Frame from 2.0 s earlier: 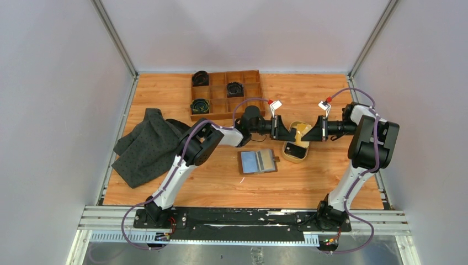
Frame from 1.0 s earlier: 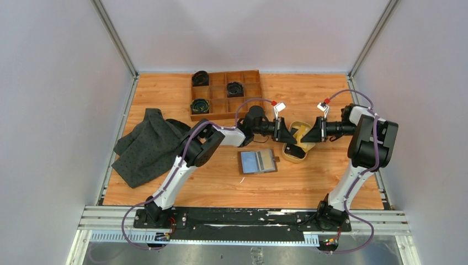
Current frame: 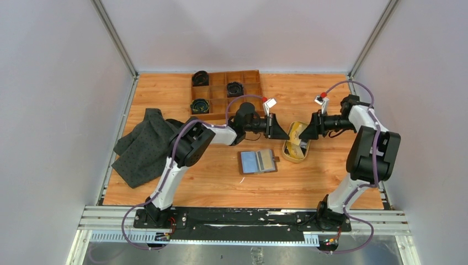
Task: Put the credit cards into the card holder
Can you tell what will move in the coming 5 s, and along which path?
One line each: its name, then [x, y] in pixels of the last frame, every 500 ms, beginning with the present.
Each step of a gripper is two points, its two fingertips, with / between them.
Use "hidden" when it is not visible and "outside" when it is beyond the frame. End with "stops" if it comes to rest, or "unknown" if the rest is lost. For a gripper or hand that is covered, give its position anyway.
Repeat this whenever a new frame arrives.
yellow credit card: [297, 133] [284, 135] [269, 142] [261, 150] [263, 154] [260, 160] [258, 168] [258, 169] [258, 171] [257, 172] [252, 176]
robot's left gripper: [289, 138]/[289, 138] [276, 140]/[276, 140] [254, 154]/[254, 154] [255, 158]/[255, 158] [257, 160]/[257, 160] [247, 146]/[252, 155] [249, 156]/[252, 162] [253, 162]/[254, 164] [254, 166]/[255, 167] [254, 167]/[254, 167] [248, 172]/[248, 172]
robot's right gripper: [299, 137]/[304, 134] [301, 138]/[305, 131] [285, 151]/[285, 141] [270, 154]/[269, 146] [263, 153]/[263, 153] [259, 162]/[259, 162] [257, 169]/[257, 169] [258, 170]/[258, 170] [258, 172]/[258, 172] [259, 175]/[257, 171] [268, 171]/[266, 164]

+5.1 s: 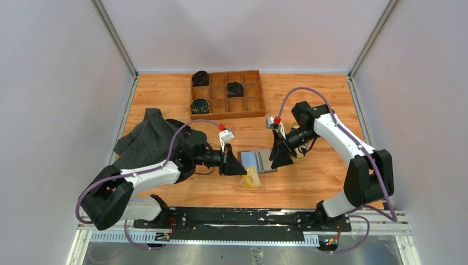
yellow credit card: [251, 177] [250, 171] [252, 161] stops
robot's left gripper: [247, 173]/[247, 173] [243, 169]/[243, 169] [248, 155]/[248, 155] [247, 152]/[247, 152] [245, 156]/[245, 156] stops

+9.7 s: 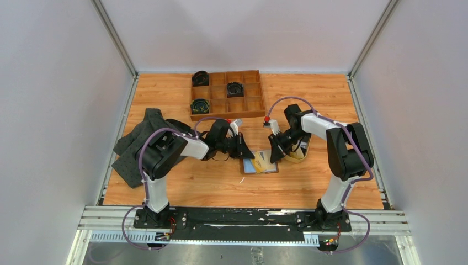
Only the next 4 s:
robot's left gripper: [254, 157]/[254, 157] [255, 161]/[255, 161] [255, 161]/[255, 161] [255, 162]/[255, 162] [255, 162]/[255, 162] [257, 162]/[257, 162] [260, 161]/[261, 161] [258, 159]/[264, 157] [256, 154]/[264, 152]

